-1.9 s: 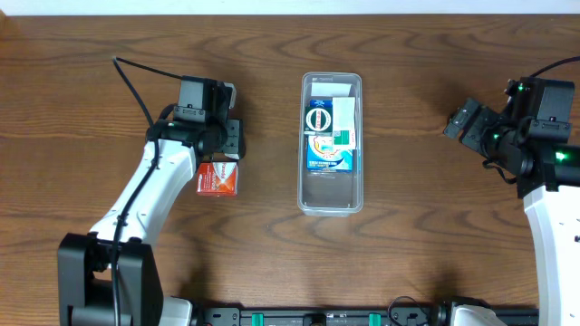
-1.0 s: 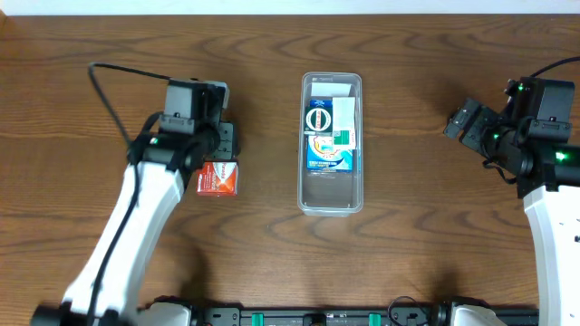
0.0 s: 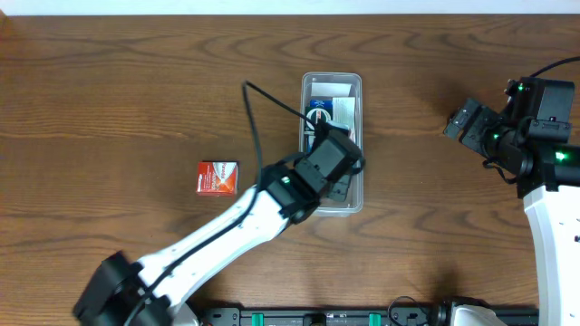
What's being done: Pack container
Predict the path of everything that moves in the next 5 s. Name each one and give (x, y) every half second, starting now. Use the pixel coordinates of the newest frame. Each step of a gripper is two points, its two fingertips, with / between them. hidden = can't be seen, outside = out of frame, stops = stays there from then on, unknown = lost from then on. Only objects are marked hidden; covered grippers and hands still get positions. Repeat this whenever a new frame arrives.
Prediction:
red and white medicine box: (217, 178) (217, 178) (217, 178) (217, 178) (217, 178) (217, 178) (217, 172) (226, 157) (300, 122) (336, 110) hidden
robot's left gripper: (329, 168)/(340, 170) (329, 167)/(341, 167) (324, 160)/(353, 162) (234, 154)/(283, 150) (188, 168)/(231, 157) (194, 181)/(235, 175) (197, 187)/(233, 183) (208, 157)/(245, 154) (288, 124)/(326, 130) (319, 112)/(355, 118) (321, 102)/(356, 109)

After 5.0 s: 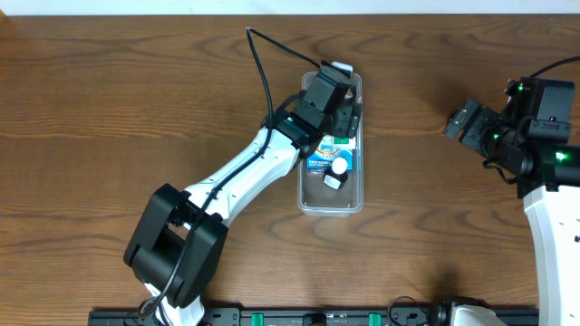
robot's left gripper: (321, 102)/(356, 109) (307, 102)/(349, 110) (213, 97)/(267, 96) (108, 156)/(161, 134) stops
robot's right gripper: (451, 115)/(493, 141) (451, 115)/(493, 140) (451, 115)/(493, 141) (451, 115)/(493, 140) (451, 115)/(493, 140) (454, 124)/(498, 148) (456, 186)/(513, 192) (428, 216)/(478, 217) (424, 220)/(473, 220) (419, 225)/(465, 225) (419, 224)/(465, 224)

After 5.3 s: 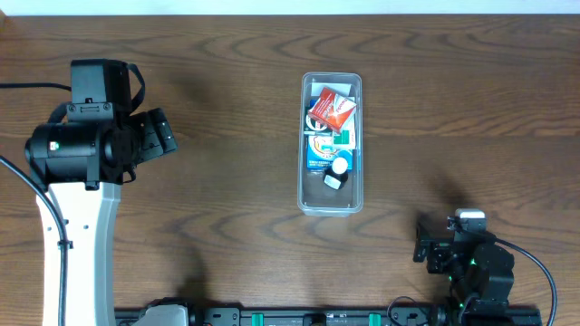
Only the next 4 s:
robot's left gripper: (104, 158)/(157, 135) (91, 143)/(145, 115) (124, 170)/(174, 156) (148, 199)/(194, 189) (142, 201)/(190, 193) (155, 210)/(199, 202) stops

